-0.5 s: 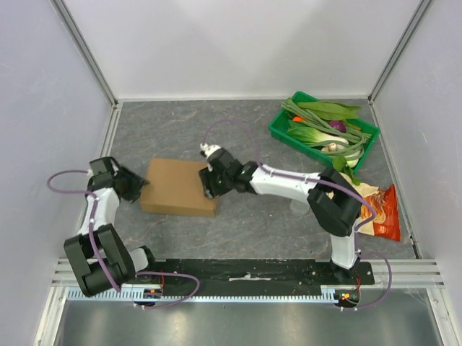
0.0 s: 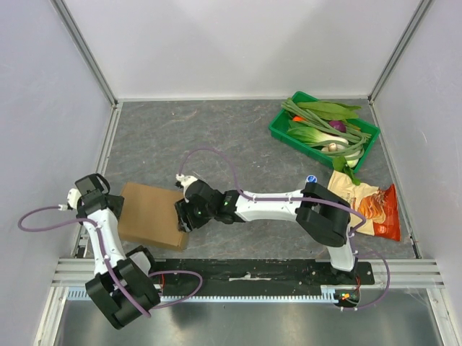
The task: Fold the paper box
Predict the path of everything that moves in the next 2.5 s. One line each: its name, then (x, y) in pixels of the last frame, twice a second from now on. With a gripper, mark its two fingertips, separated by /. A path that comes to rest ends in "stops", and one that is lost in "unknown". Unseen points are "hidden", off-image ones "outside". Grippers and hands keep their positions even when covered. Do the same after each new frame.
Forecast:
brown cardboard box: (152, 216) (153, 220) (153, 224) (148, 223) (144, 222) (144, 222)
robot's left gripper: (117, 213)/(119, 205) (117, 222)/(118, 208) (127, 195)/(138, 177) (130, 184)/(144, 167) (128, 182)/(142, 166) (136, 160)/(152, 147)
robot's right gripper: (179, 229)/(190, 222) (176, 232)/(188, 224) (179, 219)/(191, 213) (170, 212)/(180, 207) (164, 213)/(174, 207) (194, 192)/(214, 179)

